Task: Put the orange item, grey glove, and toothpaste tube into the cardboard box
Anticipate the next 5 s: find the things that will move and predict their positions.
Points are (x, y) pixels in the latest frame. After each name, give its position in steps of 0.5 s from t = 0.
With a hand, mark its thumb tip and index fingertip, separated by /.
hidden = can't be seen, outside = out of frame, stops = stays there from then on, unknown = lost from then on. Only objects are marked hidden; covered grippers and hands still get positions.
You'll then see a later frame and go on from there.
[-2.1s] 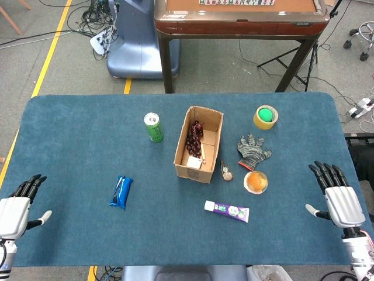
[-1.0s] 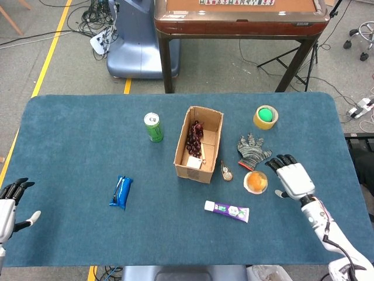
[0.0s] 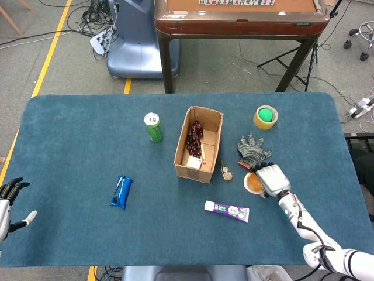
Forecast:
orange jelly cup: (255, 182) (256, 183) (255, 170) (237, 145) (214, 137) (196, 152) (193, 158) stops
right robot hand: (261, 195)/(250, 170) (262, 194)/(251, 170) (261, 182)/(252, 156) (245, 160)/(235, 132) (221, 151)/(212, 125) (207, 154)/(193, 119) (229, 157)/(216, 125) (265, 164)/(253, 133) (272, 171)/(261, 141) (261, 169)/(250, 139) (253, 169)/(242, 145)

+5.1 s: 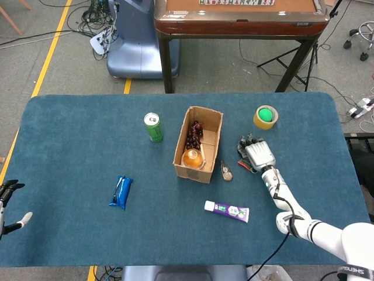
grey knit glove: (252, 153) (253, 156) (255, 155) (253, 148) (236, 141) (207, 147) (196, 157) stops
left robot hand: (32, 213)/(25, 185) (32, 213)/(25, 185) (33, 214)/(27, 185) (34, 214)/(28, 186) (33, 213)/(27, 185) (31, 213)/(24, 185) (29, 213)/(22, 184) (29, 212)/(22, 184) (28, 212)/(21, 184) (24, 212)/(16, 184) (23, 211)/(14, 183)
right robot hand: (252, 169)/(241, 146) (252, 167)/(244, 150) (255, 164)/(248, 150) (255, 161)/(247, 143) (238, 157)/(230, 138) (213, 157)/(200, 134) (210, 163)/(191, 133) (222, 185)/(200, 157) (228, 208)/(206, 187) (218, 211)/(198, 195) (214, 210)/(197, 196)

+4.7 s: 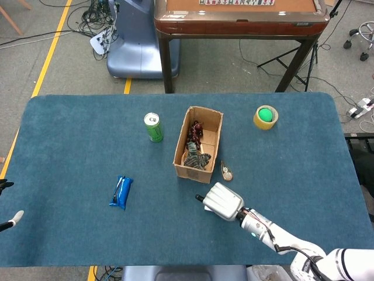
purple toothpaste tube: (227, 211) (227, 211) (227, 211) (228, 211) (231, 212) (242, 214) (248, 218) stops
left robot hand: (23, 211)/(14, 183) (22, 211)/(13, 183) (18, 210)/(8, 183) (14, 209)/(3, 183) (11, 209)/(0, 182) (11, 209)/(0, 182) (12, 210)/(1, 183) stops
right robot hand: (215, 211)/(196, 197) (213, 210)/(198, 197) (212, 210)/(198, 200) (211, 210)/(197, 200) (214, 212)/(201, 202) (225, 218)/(212, 209) (234, 228)/(220, 221) (242, 232)/(225, 219) (251, 232)/(236, 213) (255, 232)/(240, 211) (248, 228)/(236, 211)

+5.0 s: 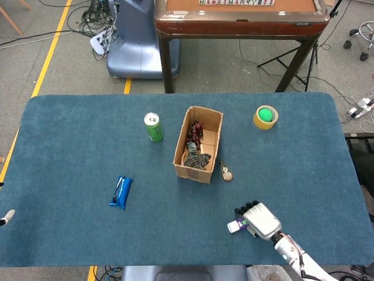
purple toothpaste tube: (249, 220) (250, 221) (252, 201) (251, 165) (245, 140) (223, 139) (211, 137) stops
left robot hand: (14, 211)/(4, 184) (14, 211)/(4, 184) (15, 211)/(4, 184) (15, 211)/(5, 184) (15, 211)/(5, 184) (15, 211)/(4, 184) (15, 211)/(4, 184) (15, 211)/(4, 184) (16, 212)/(7, 185) (25, 213)/(18, 186) (32, 215)/(27, 187)
right robot hand: (248, 228)/(236, 211) (246, 227)/(237, 213) (249, 207)/(241, 193) (247, 174)/(239, 159) (239, 150)/(228, 137) (216, 151)/(205, 142) (204, 152)/(192, 143) (205, 154)/(189, 142) (223, 160)/(207, 144) (274, 172)/(262, 147) (306, 191)/(302, 164)

